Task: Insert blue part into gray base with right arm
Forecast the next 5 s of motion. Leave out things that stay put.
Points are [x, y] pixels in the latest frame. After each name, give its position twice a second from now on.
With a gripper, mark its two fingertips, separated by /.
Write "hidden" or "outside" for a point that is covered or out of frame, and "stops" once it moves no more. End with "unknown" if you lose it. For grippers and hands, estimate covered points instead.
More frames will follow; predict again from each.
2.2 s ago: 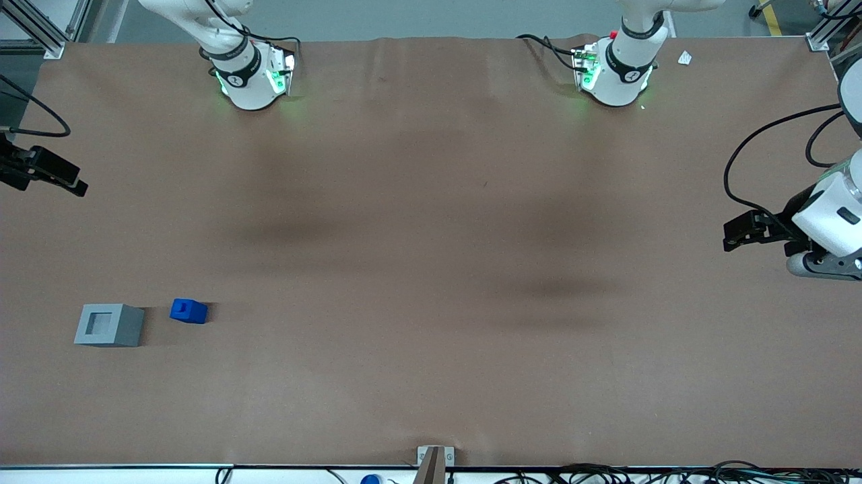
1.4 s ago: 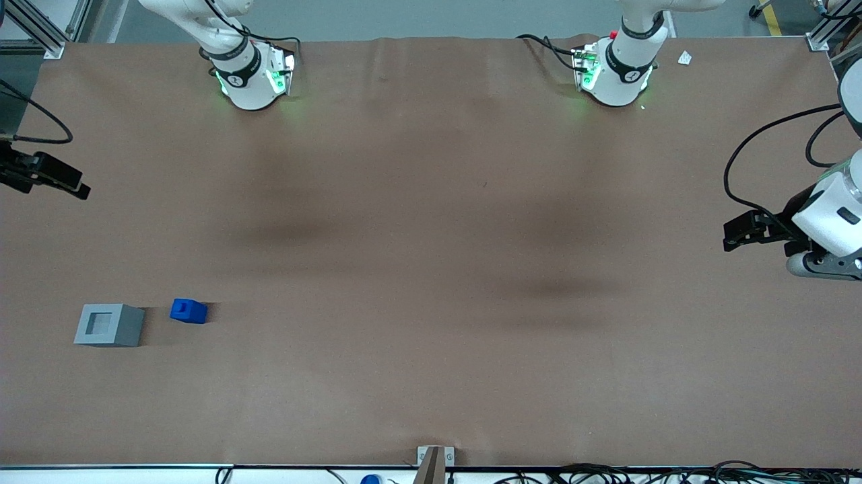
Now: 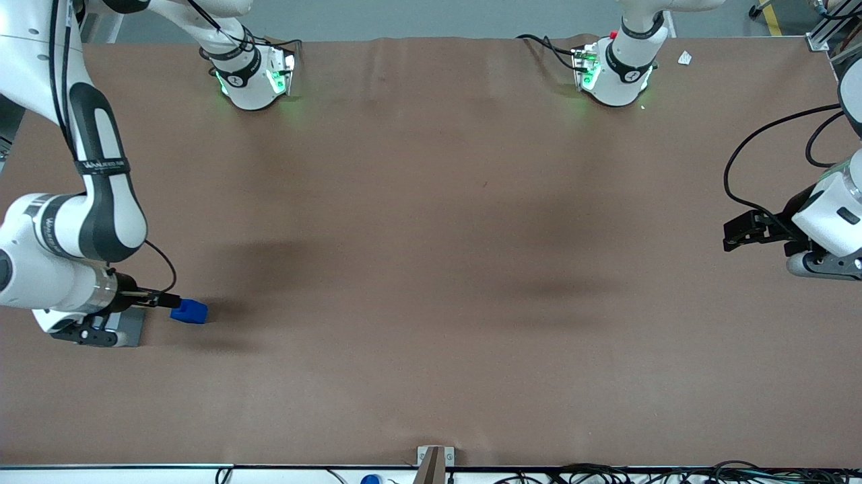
blue part: [189, 311] [189, 311] [189, 311] [189, 311] [189, 311] [181, 310] [168, 309] [116, 298] [70, 310] [65, 314] [66, 317]
gripper: [141, 298]/[179, 303] [161, 308]/[197, 312] [160, 309]/[195, 313] [161, 308]/[196, 313] [168, 309]/[195, 313] [173, 310]/[192, 313] [150, 308]/[170, 309] [96, 298]/[117, 296] [49, 309]/[73, 307] [41, 323]/[64, 322] [42, 324]/[64, 323]

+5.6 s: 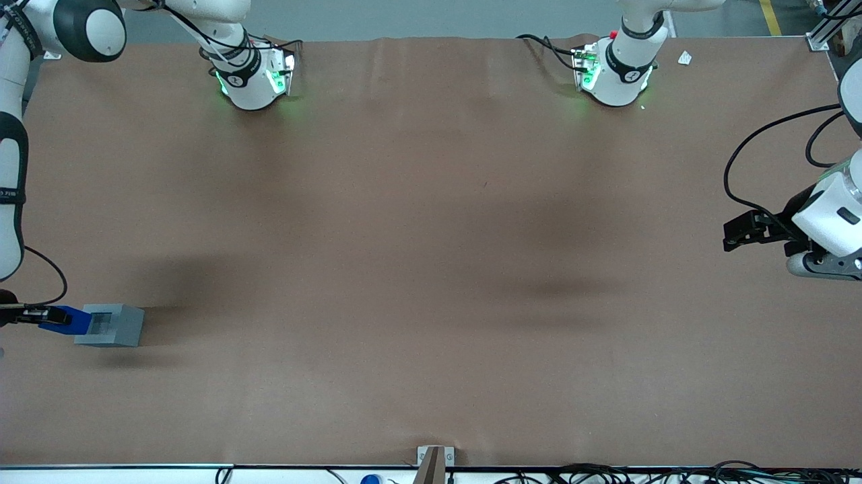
blue part: [66, 320] [81, 321] [88, 321] stops
gripper: [48, 320]/[70, 320] [62, 321]/[83, 321] [70, 322]/[91, 322] [67, 321]/[88, 321] [68, 319]/[89, 319] [71, 319]/[91, 319] [76, 318]/[97, 318] [62, 318]/[96, 319] [18, 318]/[60, 319] outside/[38, 258] [29, 208]/[83, 208]

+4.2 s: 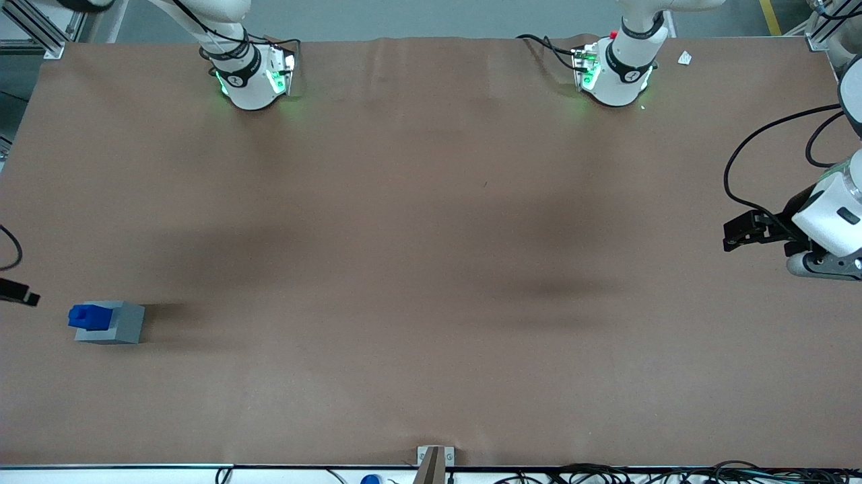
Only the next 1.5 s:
gripper: outside/[38, 301] [12, 236]/[61, 238] [38, 200]/[92, 200] [57, 191]/[110, 193]

